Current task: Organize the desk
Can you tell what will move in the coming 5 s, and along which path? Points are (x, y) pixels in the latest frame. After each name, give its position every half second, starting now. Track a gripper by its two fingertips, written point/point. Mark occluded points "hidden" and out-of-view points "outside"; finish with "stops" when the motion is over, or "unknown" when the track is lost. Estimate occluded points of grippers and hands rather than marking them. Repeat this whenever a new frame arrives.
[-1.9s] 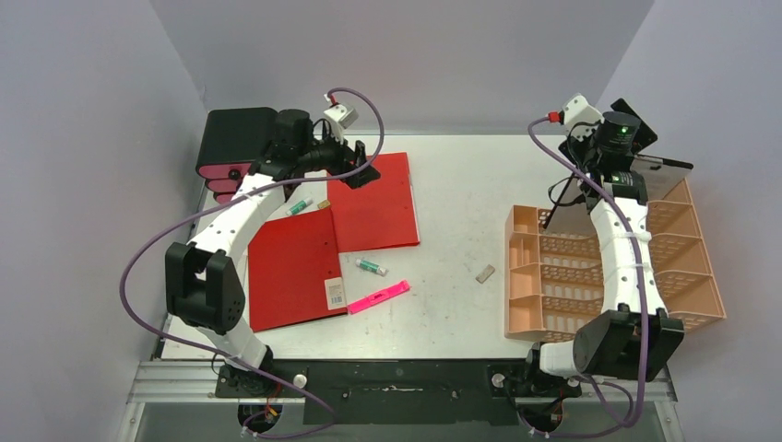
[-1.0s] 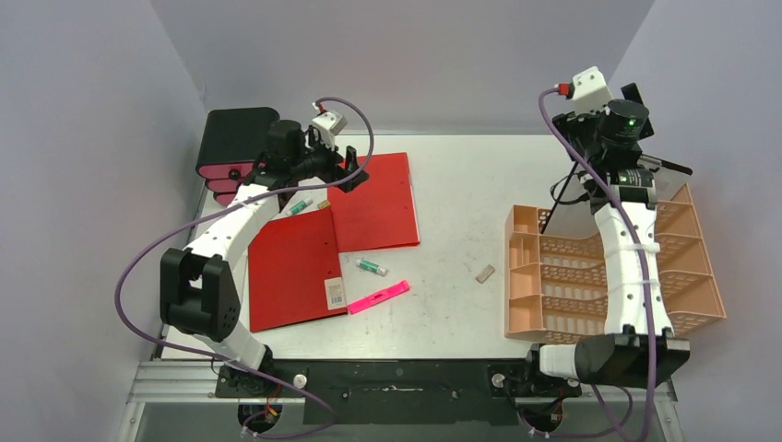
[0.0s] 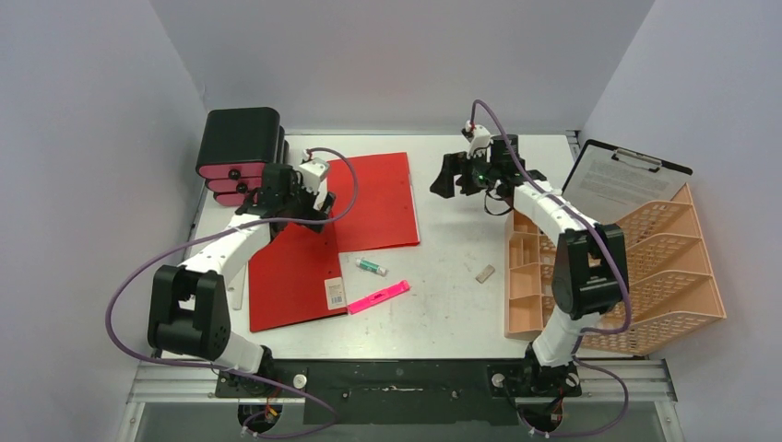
thick red binder with grey spine: (373, 201) (373, 201) (372, 201) (370, 201) (363, 204) (387, 201) (409, 195) (411, 192) stops
robot's left gripper: (298, 203)/(327, 218) (330, 198)/(354, 220) (334, 197)/(357, 219) (342, 197)/(361, 217) (345, 198)/(362, 217) (345, 196)/(366, 219) (359, 176)/(382, 200) (393, 194)/(409, 225) (416, 209)/(428, 243) (418, 215)/(427, 247) (417, 217)/(417, 218)
robot's right gripper: (432, 189)/(456, 182) (423, 201)/(445, 203) (408, 203)/(429, 208) (395, 202)/(410, 207) (400, 210)/(401, 211) (418, 207)/(420, 208) (447, 189)/(449, 190) (447, 184)/(449, 185) (447, 185)/(449, 186) (448, 184)/(450, 185) (453, 179)/(455, 181)

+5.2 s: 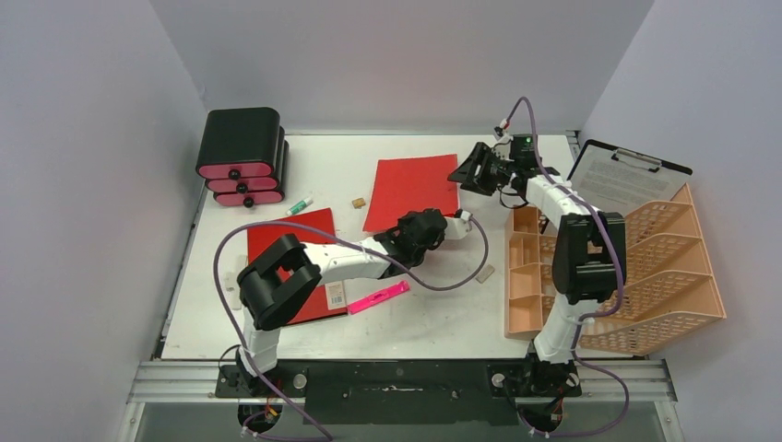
thick red binder with grey spine: (413, 193) (413, 178) (398, 174) (383, 170) (374, 167) (373, 150) (376, 142) (376, 142) (385, 124) (403, 125) (432, 177)
robot's left gripper: (413, 213)/(413, 213) (397, 186)/(397, 187) (367, 166)/(368, 167) (363, 161)/(364, 161) (355, 146)/(356, 146) (348, 130)/(348, 130) (344, 123)/(344, 123) (335, 123)/(335, 123) (315, 112)/(332, 128) (268, 108)/(291, 121) (305, 103)/(330, 135)
robot's right gripper: (449, 178)/(461, 185) (491, 133)/(510, 140) (489, 149)/(510, 140) (460, 173)/(476, 159) (447, 186)/(459, 176) (433, 196)/(437, 192) (415, 201)/(417, 193) (414, 191)/(415, 183) (432, 178)/(432, 175) (443, 155)/(446, 151) (463, 193)/(466, 188)

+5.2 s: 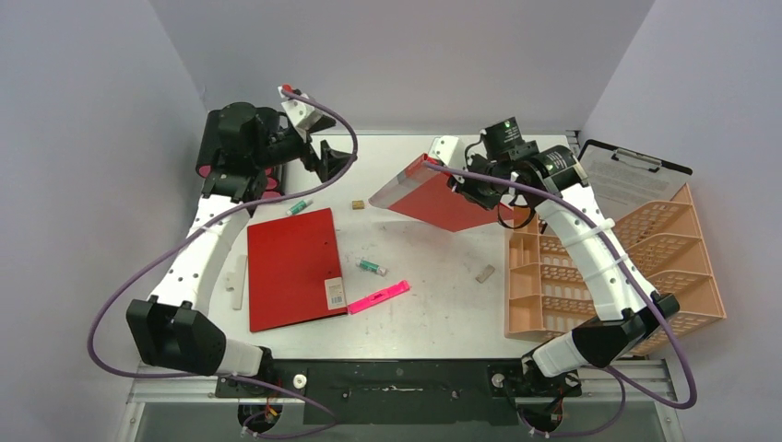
thick red binder with grey spine: (442, 195) (435, 204) (431, 208) (432, 217) (433, 216) (440, 210) (470, 201) (500, 191) (534, 198) (564, 216) (545, 211)
robot's left gripper: (335, 121)/(356, 154) (398, 146)/(403, 184) (412, 176)/(413, 198) (413, 190)/(414, 193) (403, 181)/(404, 184) (396, 181)/(396, 183) (384, 163)/(385, 192) (336, 159)/(348, 186) (324, 171)/(340, 194) (380, 166)/(393, 194) (428, 175)/(435, 200)
robot's right gripper: (468, 198)/(470, 193) (464, 204)/(466, 198) (460, 206)/(461, 200) (449, 215)/(457, 174) (442, 185)/(456, 142) (429, 182)/(431, 166) (438, 188)/(439, 183) (486, 180)/(487, 172) (532, 191)/(535, 184) (555, 212)/(559, 205) (548, 221)/(550, 214)

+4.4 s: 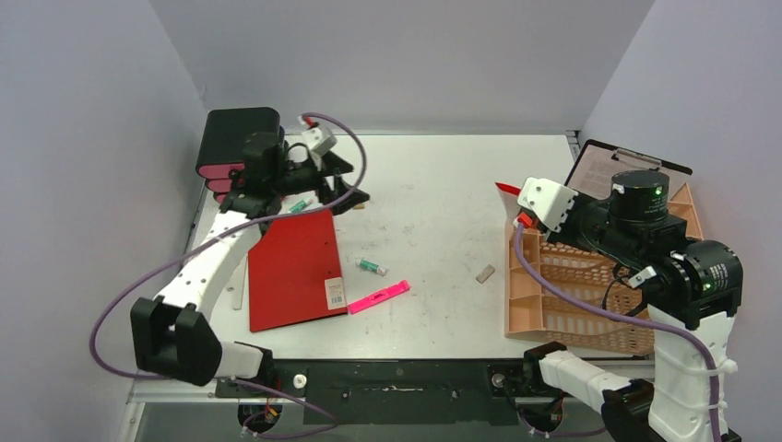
thick red binder with grey spine: (568, 217) (549, 212) (529, 206) (507, 202) (475, 207) (448, 214) (406, 192) (358, 191) (328, 194) (322, 196) (320, 195)
orange plastic file organizer: (610, 271) (610, 271) (610, 271) (610, 271) (610, 271) (610, 271) (610, 271) (610, 271) (606, 271) (592, 263) (571, 237)
black clipboard with paper: (620, 194) (620, 194) (620, 194) (620, 194) (620, 194) (620, 194) (620, 194) (620, 194) (620, 193) (611, 185) (580, 162)
robot's left gripper: (354, 168)/(369, 195) (421, 172)/(430, 198) (459, 181)/(459, 207) (463, 176)/(460, 202) (451, 191)/(450, 196) (423, 186)/(423, 188) (373, 170)/(374, 172) (326, 174)/(327, 175) (296, 182)/(298, 184) stops
robot's right gripper: (555, 212)/(558, 205) (550, 217)/(553, 211) (535, 219)/(538, 212) (508, 197)/(511, 190) (486, 189)/(490, 183) (484, 184)/(515, 148) (529, 224)/(554, 189) (513, 247)/(520, 225) (519, 245)/(523, 233) (512, 227)/(513, 224) (483, 210)/(483, 207)

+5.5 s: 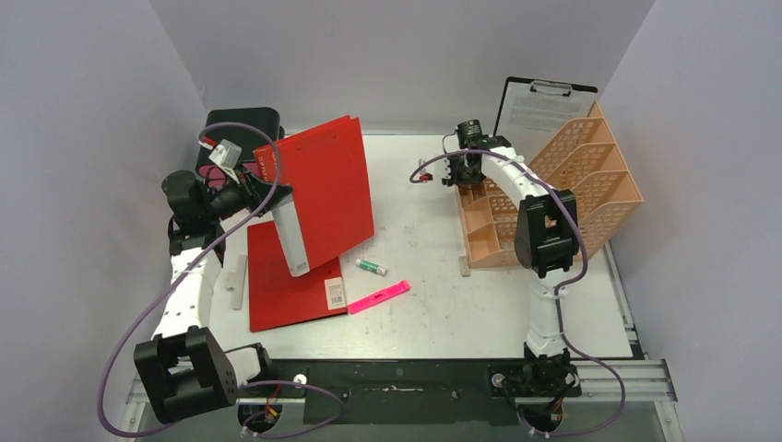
thick red binder with grey spine: (319, 195) (319, 198) (319, 198) (319, 199) (319, 199) (319, 199) (320, 200) (354, 195) (406, 204) (409, 207) (430, 193)
orange plastic file organizer: (546, 195) (545, 194) (545, 194) (545, 194) (542, 186) (542, 168) (542, 155) stops
black clipboard with paper: (541, 128) (541, 128) (541, 128) (541, 128) (542, 120) (544, 104) (544, 94) stops
robot's left gripper: (289, 184)/(291, 186) (290, 188)/(292, 189) (290, 188)/(291, 190) (290, 190)/(292, 192) (290, 191)/(292, 193) (291, 191)/(292, 193) (291, 191)/(292, 193) (325, 180)/(327, 183) (371, 187)/(371, 190) (376, 191)/(376, 194) (374, 187)/(376, 199)
robot's right gripper: (466, 180)/(465, 174) (477, 179)/(487, 141) (509, 250)/(514, 244) (517, 277)/(518, 275) (527, 261)/(528, 259) (540, 233)/(542, 231) (554, 217)/(555, 216) (513, 200)/(535, 164) (472, 173)/(487, 130) (425, 197)/(427, 153) (420, 185)/(420, 179)

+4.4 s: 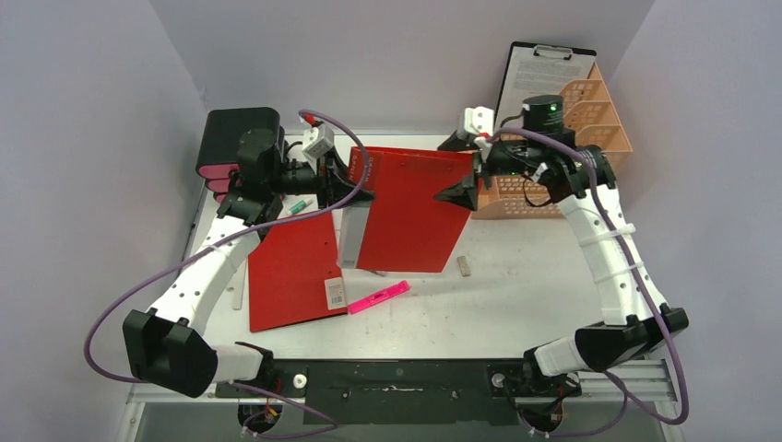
thick red binder with grey spine: (407, 209) (427, 194) (473, 154) (520, 126) (503, 118) (501, 120) (510, 126) (519, 132) (512, 123) (507, 114) (507, 128)
robot's left gripper: (375, 191)/(375, 194) (375, 191)/(376, 196) (330, 156)/(343, 184) (307, 162)/(322, 185) (306, 160)/(320, 182) (307, 160)/(321, 182) (308, 163)/(321, 184) (308, 162)/(321, 184) (309, 162)/(322, 184) (309, 162)/(322, 184) (330, 140)/(341, 164)
robot's right gripper: (433, 196)/(436, 151) (419, 185)/(418, 179) (472, 145)/(473, 139) (517, 121)/(518, 114) (512, 110)/(514, 104) (520, 118)/(522, 112) (535, 127)/(536, 121) (554, 130)/(555, 124) (548, 107)/(550, 101) (545, 111)/(547, 105) (538, 137)/(539, 131)

